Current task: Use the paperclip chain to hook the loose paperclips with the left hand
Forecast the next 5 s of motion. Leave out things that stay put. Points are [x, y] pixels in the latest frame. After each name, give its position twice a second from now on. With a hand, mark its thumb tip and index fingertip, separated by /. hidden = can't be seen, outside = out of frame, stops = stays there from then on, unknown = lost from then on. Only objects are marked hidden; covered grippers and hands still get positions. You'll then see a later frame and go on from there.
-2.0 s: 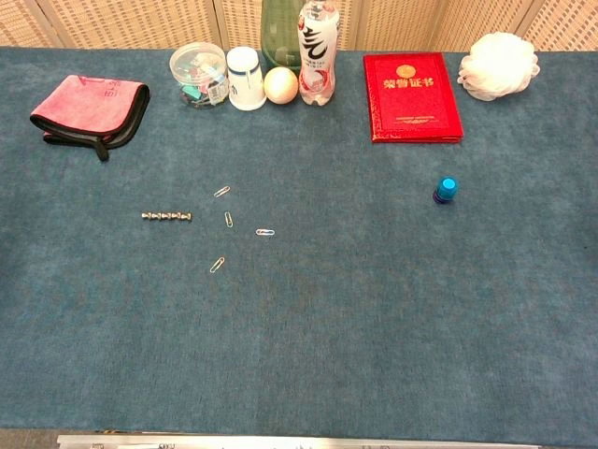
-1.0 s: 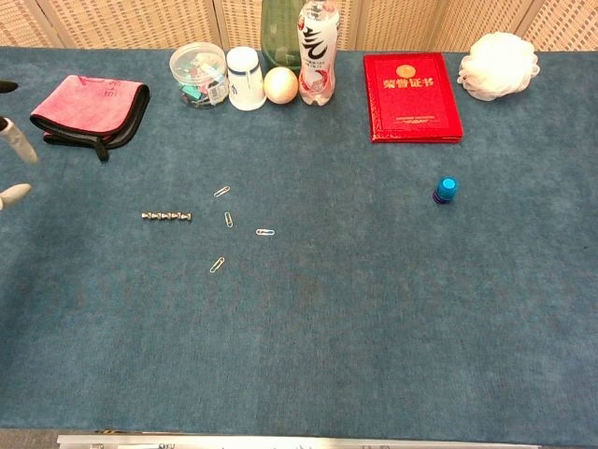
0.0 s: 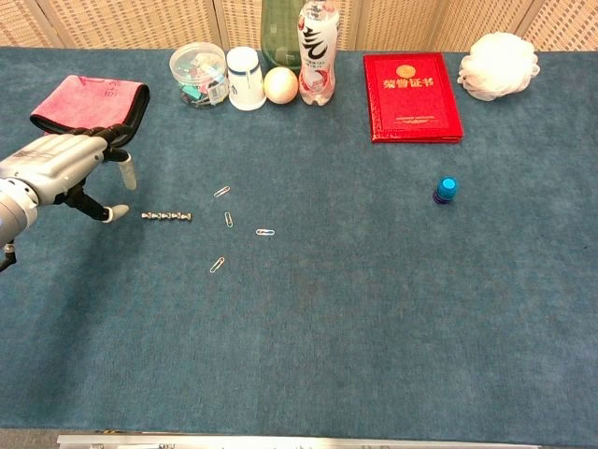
silver magnetic bead chain: [166, 216] [166, 216] [166, 216] [166, 216] [166, 216] [166, 217] [165, 214] [170, 213] [182, 220] [193, 240] [195, 251]
robot hand: [126, 209]/[132, 187] [145, 214]/[149, 194] [154, 218]/[156, 201] [159, 222]/[160, 207] [159, 224]/[158, 211] [157, 222]/[155, 214] [155, 218]/[153, 211] [159, 215]/[157, 208] [171, 220]/[169, 212] [181, 238]/[182, 230] [183, 248]/[184, 240]

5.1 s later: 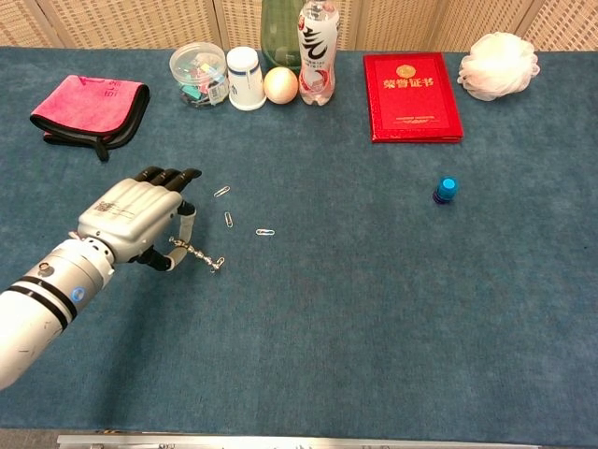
silver magnetic bead chain: [194, 253] [197, 255] [198, 245] [199, 223] [200, 210] [200, 207] [202, 201] [200, 187] [195, 182] [174, 182] [134, 194]
silver paperclip: [217, 265] [218, 266] [219, 259] [220, 237] [220, 223] [219, 220] [222, 214] [220, 200] [215, 195] [195, 194] [158, 205]
silver paperclip: [228, 220] [228, 220] [228, 220] [228, 220] [228, 220] [226, 219] [226, 212] [224, 199] [219, 194] [200, 191] [163, 201]
silver paperclip: [221, 192] [221, 192] [221, 192] [221, 192] [221, 192] [221, 192] [221, 192] [221, 192] [221, 191] [202, 190] [166, 200]
robot hand: [183, 250]/[184, 241] [186, 251]/[186, 243] [187, 241]/[186, 233] [189, 219]/[188, 211] [190, 205]/[189, 198] [189, 204]/[189, 196] [192, 198]/[191, 190] [191, 184]/[190, 177] [186, 179]/[185, 172] [164, 179]/[163, 172] [122, 192]/[121, 185]

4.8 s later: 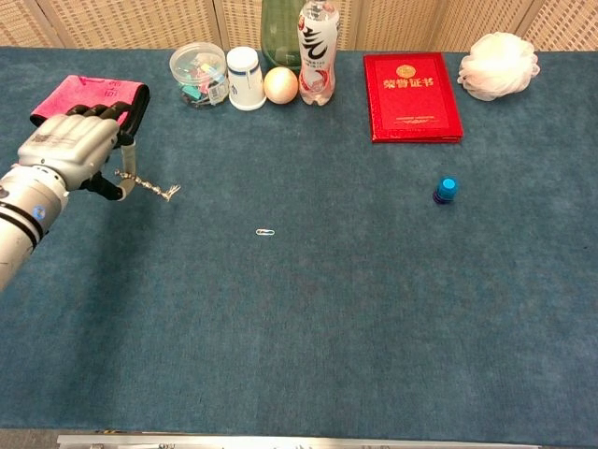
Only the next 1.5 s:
silver magnetic bead chain: [142, 183] [121, 209] [116, 224] [116, 224]
silver paperclip: [166, 195] [146, 219] [137, 227] [137, 227]
silver paperclip: [171, 192] [150, 215] [139, 224] [139, 224]
silver paperclip: [174, 191] [154, 214] [143, 223] [143, 223]
robot hand: [131, 181]/[130, 174] [110, 208]/[107, 200] [75, 201]/[86, 173] [33, 195]/[41, 187]

